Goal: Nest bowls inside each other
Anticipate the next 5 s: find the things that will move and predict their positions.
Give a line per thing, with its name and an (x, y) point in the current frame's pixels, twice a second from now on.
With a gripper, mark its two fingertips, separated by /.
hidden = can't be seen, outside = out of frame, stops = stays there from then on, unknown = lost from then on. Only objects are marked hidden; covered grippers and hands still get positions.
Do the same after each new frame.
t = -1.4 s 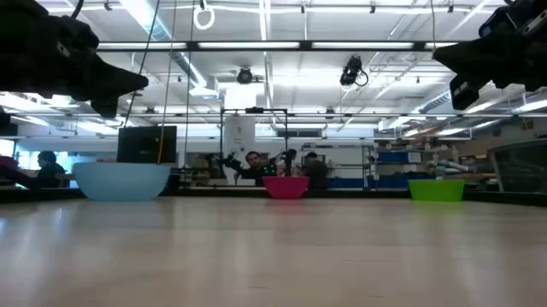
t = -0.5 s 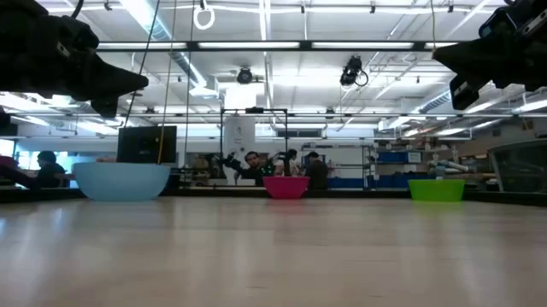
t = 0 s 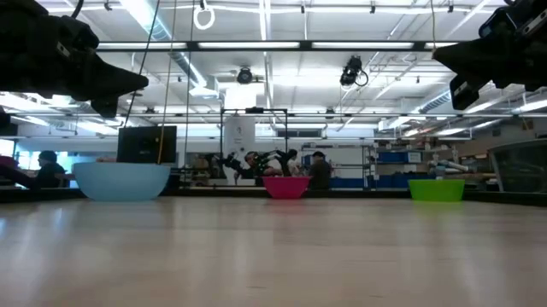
robot's left gripper: (146, 82)/(145, 81) (146, 82)/(145, 81) (146, 72)/(146, 72) (150, 73)/(150, 72) (149, 52)/(149, 51) (166, 54)/(166, 49) (143, 95)/(149, 85) (138, 102)/(143, 94) (101, 124)/(109, 117) (88, 129)/(97, 123) (88, 129)/(98, 123)
robot's right gripper: (434, 55)/(433, 57) (434, 55)/(433, 57) (434, 55)/(433, 57) (418, 74)/(418, 76) (413, 83)/(413, 85) (367, 25)/(367, 28) (301, 62)/(303, 67) (241, 104)/(252, 117) (185, 124)/(196, 136) (165, 152)/(178, 164) (162, 171)/(177, 184)

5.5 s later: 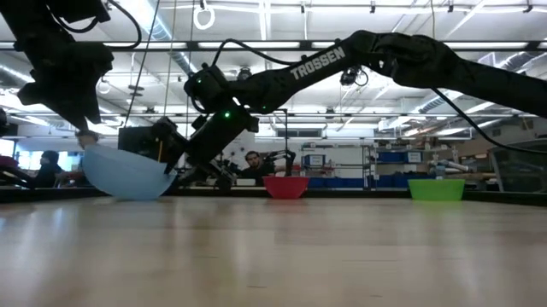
light blue bowl: (127, 173) (125, 166) (132, 86) (145, 96) (159, 107) (145, 92) (130, 78) (69, 47) hidden hidden hidden
robot's left gripper: (87, 129)/(99, 123) (98, 118)/(110, 107) (123, 45)/(131, 29) (131, 73)/(138, 65) (138, 71)/(143, 65) (138, 77)/(144, 74) (125, 85)/(125, 85) (72, 75)/(72, 75) outside outside outside
robot's right gripper: (162, 177)/(171, 185) (167, 178)/(168, 178) (182, 99)/(183, 99) (191, 89)/(192, 89) (207, 103)/(208, 103) (196, 94)/(197, 94) (184, 86)/(186, 87) (226, 25)/(234, 33) (259, 3)/(266, 11) (281, 25)/(290, 31) (316, 63)/(325, 70)

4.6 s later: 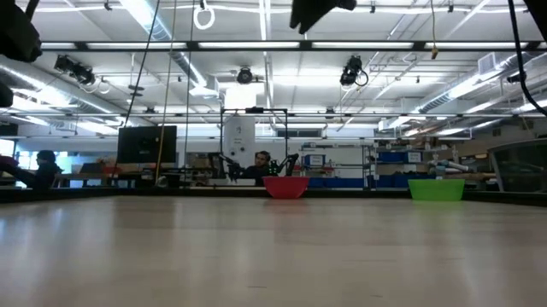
teal bowl: hidden hidden hidden hidden hidden (487, 167) (309, 108) (252, 93) (181, 75) (101, 53) (20, 32)
robot's left gripper: outside outside (67, 58)/(54, 27) (118, 63)/(116, 36) (133, 71)/(134, 47) (150, 69)/(154, 47) (198, 69)/(205, 54) (207, 82)/(216, 71) (206, 91)/(209, 88) (182, 98)/(183, 98) outside
robot's right gripper: (292, 30)/(300, 36) (333, 64)/(342, 73) outside outside outside (476, 141)/(477, 142) (325, 97)/(327, 98) (283, 86)/(285, 87) (271, 75)/(274, 75) (276, 32)/(290, 43) (329, 75)/(342, 81)

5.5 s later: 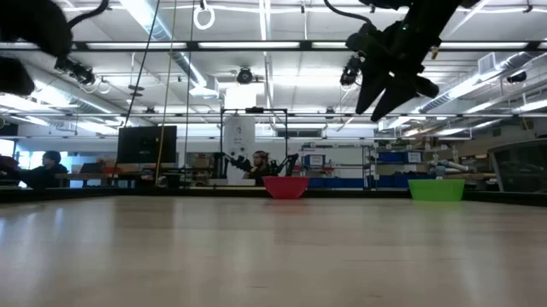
lime green bowl: (437, 189) (437, 189) (437, 189) (437, 189) (418, 182) (360, 160) (293, 133) (250, 111) (228, 102) (159, 72) hidden
robot's left gripper: outside outside outside (4, 40)/outside (42, 55)/(36, 38) (145, 76)/(154, 68) (228, 81)/(240, 66) (223, 92)/(235, 78) (216, 95)/(220, 92) (184, 106)/(184, 106) (8, 42)/(8, 42)
robot's right gripper: (357, 115)/(372, 122) (354, 116)/(368, 122) (356, 145)/(372, 148) (410, 187)/(424, 183) (406, 190)/(407, 189) (341, 144)/(341, 144) (297, 132)/(297, 132) (238, 117)/(239, 117) (235, 102)/(235, 100) (231, 19)/(239, 22) (288, 38)/(298, 44)

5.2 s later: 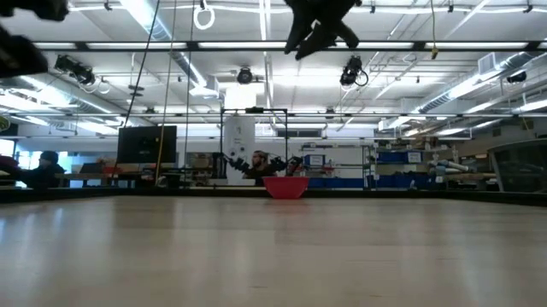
pinkish red bowl: (285, 187) (281, 181) (277, 176) (273, 171) (226, 98) (212, 78) (197, 82) (38, 36) hidden hidden hidden
robot's left gripper: outside outside outside (20, 76)/(11, 58) (155, 64)/(164, 59) (191, 64)/(201, 57) (191, 82)/(192, 82) (36, 74)/(35, 73) outside outside outside
robot's right gripper: (285, 52)/(296, 58) (280, 131)/(296, 136) (292, 179)/(309, 184) (291, 182)/(293, 182) (247, 114)/(249, 115) (235, 93)/(238, 95) (224, 85)/(231, 90) (253, 16)/(268, 38) (294, 24)/(309, 41) (315, 26)/(331, 41) (332, 23)/(348, 36)

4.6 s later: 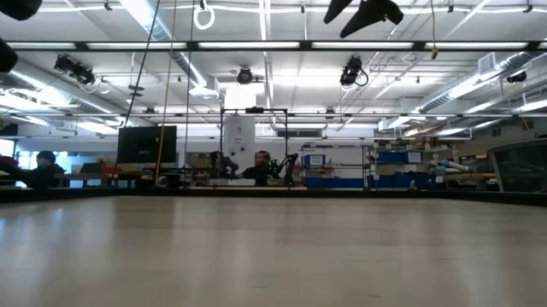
robot's left gripper: outside outside outside outside (140, 38)/(139, 38) (120, 37)/(120, 37) (121, 40)/(121, 40) (134, 55)/(134, 55) (132, 56)/(132, 56) (135, 65)/(135, 64) (135, 65)/(135, 65)
robot's right gripper: (323, 24)/(338, 38) (333, 20)/(348, 33) outside outside (410, 33)/(410, 33) (420, 54)/(420, 54) (424, 59)/(424, 59) (426, 60)/(426, 60) (427, 77)/(427, 77) stops

